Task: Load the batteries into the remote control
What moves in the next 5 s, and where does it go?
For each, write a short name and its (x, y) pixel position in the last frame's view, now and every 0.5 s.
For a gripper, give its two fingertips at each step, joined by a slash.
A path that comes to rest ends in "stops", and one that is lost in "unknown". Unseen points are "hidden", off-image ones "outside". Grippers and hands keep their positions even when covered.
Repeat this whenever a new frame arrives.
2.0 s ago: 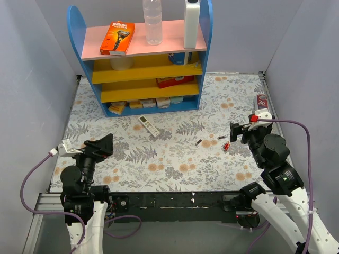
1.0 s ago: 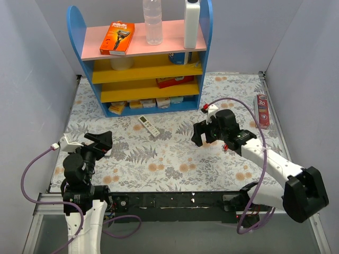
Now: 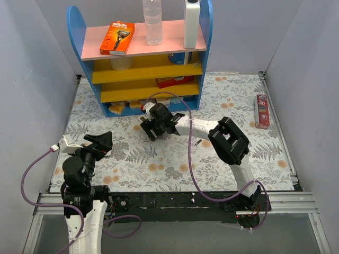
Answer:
white remote control: (149, 126) (150, 130) (150, 134) (143, 137) (142, 135) (142, 139) (144, 138) (143, 131) stops
robot's left gripper: (97, 141)/(109, 131) (101, 138)/(114, 131) (122, 134)/(132, 136) (130, 131)/(136, 139) (138, 130)/(139, 135) (142, 131)/(140, 138) (143, 130)/(143, 131) (138, 125)/(139, 122) (137, 126)/(139, 122) (136, 128)/(142, 120) (137, 126)/(141, 126)
robot's right gripper: (149, 136)/(159, 127) (155, 137)/(159, 133) (158, 145)/(161, 141) (152, 148)/(154, 145) (151, 148)/(151, 145) (152, 151)/(152, 148) (152, 151)/(153, 147) (149, 146)/(158, 134) (147, 147)/(155, 138) (150, 144)/(152, 141) (153, 140)/(154, 138)

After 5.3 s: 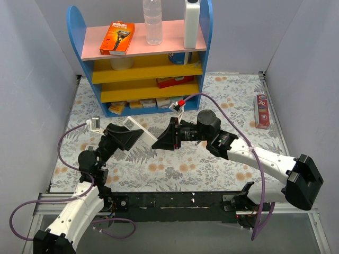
white remote control: (141, 132) (138, 131) (135, 131) (133, 130) (132, 130) (133, 131) (136, 132) (140, 135) (139, 134) (136, 133) (136, 135)
white battery cover: (151, 140) (148, 138) (145, 137) (142, 135) (142, 135) (144, 137) (152, 140) (160, 142) (164, 145) (169, 148) (169, 148)
robot's left gripper: (140, 125)/(142, 128) (142, 126)/(142, 127) (136, 124)/(136, 124) (134, 125)/(134, 124) (134, 125)/(134, 124) (135, 126)/(135, 125) (137, 129)/(138, 129) (138, 130)/(139, 129) (137, 131)/(139, 129) (134, 129)/(135, 127) (133, 129)/(135, 128)
robot's right gripper: (152, 145)/(152, 143) (151, 146)/(151, 144) (148, 140)/(153, 135) (140, 137)/(148, 135) (138, 132)/(147, 132) (142, 133)/(148, 134) (148, 138)/(153, 139) (154, 138)/(156, 139) (163, 138)/(163, 138) (165, 144)/(165, 144) (167, 141)/(172, 141)

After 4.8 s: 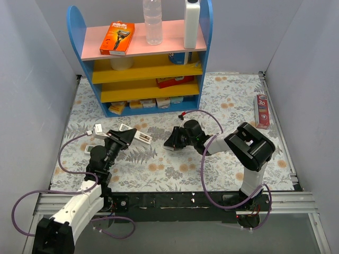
white remote control: (136, 134) (137, 136) (138, 136) (141, 132) (142, 135) (146, 144) (147, 147) stops
robot's left gripper: (133, 129)/(135, 128) (135, 131)/(136, 130) (136, 131)/(137, 130) (140, 128)/(141, 127) (141, 132)/(143, 130) (146, 140)/(149, 139) (148, 143)/(150, 142) stops
robot's right gripper: (165, 143)/(167, 143) (169, 138)/(181, 140) (185, 134)/(200, 135) (202, 135)/(219, 132) (206, 147)/(222, 145) (210, 148)/(223, 149) (230, 146)/(236, 148) (230, 146)/(233, 148) (229, 141)/(232, 142) (225, 133)/(230, 135) (223, 135)/(226, 137)

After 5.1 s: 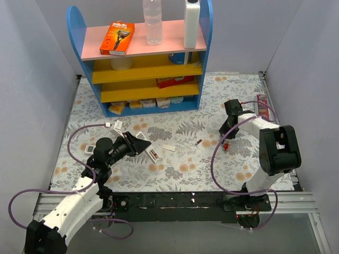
white remote control: (147, 147) (147, 147) (148, 147) (148, 147) (148, 147) (147, 147) (146, 148) (146, 149) (148, 147) (158, 141) (174, 133)
black battery: (222, 139) hidden (223, 142) hidden hidden (219, 141) hidden hidden (214, 141) (206, 141) (198, 137)
robot's left gripper: (148, 142)/(150, 142) (148, 142)/(150, 142) (148, 142)/(150, 142) (148, 142)/(150, 142) (148, 142)/(150, 142) (148, 143)/(150, 142) (147, 144)/(149, 144) (146, 144)/(149, 144) (147, 143)/(150, 143) (155, 136)/(156, 135) (175, 129)/(176, 129)
robot's right gripper: (222, 135)/(226, 137) (221, 135)/(228, 137) (220, 140)/(226, 141) (214, 144)/(219, 146) (207, 137)/(215, 137) (210, 140)/(219, 132) (213, 147)/(220, 139) (218, 144)/(220, 142) (216, 140)/(216, 140) (198, 134)/(198, 134) (197, 133)/(197, 133)

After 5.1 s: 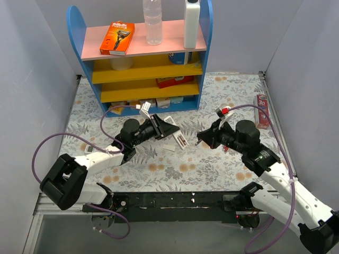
white remote control: (176, 132) (183, 131) (185, 131) (187, 132) (187, 132) (186, 132) (186, 132) (185, 133) (185, 133) stops
black battery: (198, 137) (191, 139) (190, 139) (191, 140) (191, 140) (191, 140) (190, 140) (189, 141) (189, 141) (190, 139) (191, 138)
robot's left gripper: (177, 128)/(179, 127) (185, 126)/(186, 125) (188, 125)/(189, 125) (189, 126)/(191, 126) (190, 126)/(191, 126) (190, 127)/(191, 127) (189, 128)/(191, 128) (189, 128)/(190, 128) (189, 128)/(190, 128) stops
robot's right gripper: (198, 133)/(198, 133) (193, 136)/(193, 136) (191, 136)/(191, 136) (191, 138)/(191, 138) (191, 140)/(191, 140) (190, 140)/(190, 140) (189, 141)/(190, 141) (188, 141)/(189, 140) (188, 141)/(189, 140) (189, 142)/(191, 140) (188, 145)/(195, 137)

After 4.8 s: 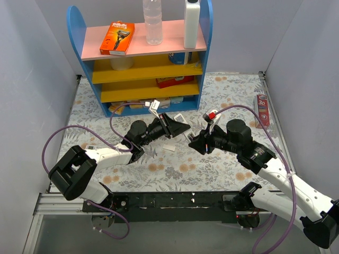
white remote control: (185, 130) (185, 130) (185, 133) (187, 135) (189, 134) (189, 134) (189, 136) (184, 138) (170, 149) (167, 148) (163, 148)
black battery: (191, 138) (191, 138) (190, 142) (191, 145) (193, 145) (193, 145) (193, 146) (188, 148) (174, 157) (171, 156) (168, 157)
robot's left gripper: (189, 126)/(190, 126) (188, 125)/(189, 125) (187, 128)/(189, 128) (190, 130)/(191, 130) (192, 129)/(193, 130) (192, 129)/(193, 130) (192, 130)/(193, 130) (188, 131)/(190, 131) (170, 144)/(172, 143) (166, 144)/(168, 144) (164, 143)/(166, 143)
robot's right gripper: (189, 143)/(193, 138) (189, 144)/(197, 134) (195, 142)/(197, 132) (192, 143)/(192, 135) (189, 143)/(189, 139) (189, 142)/(189, 140) (190, 145)/(190, 144) (191, 147)/(191, 142) (192, 146)/(204, 133) (198, 146)/(214, 141) (193, 142)/(207, 144)

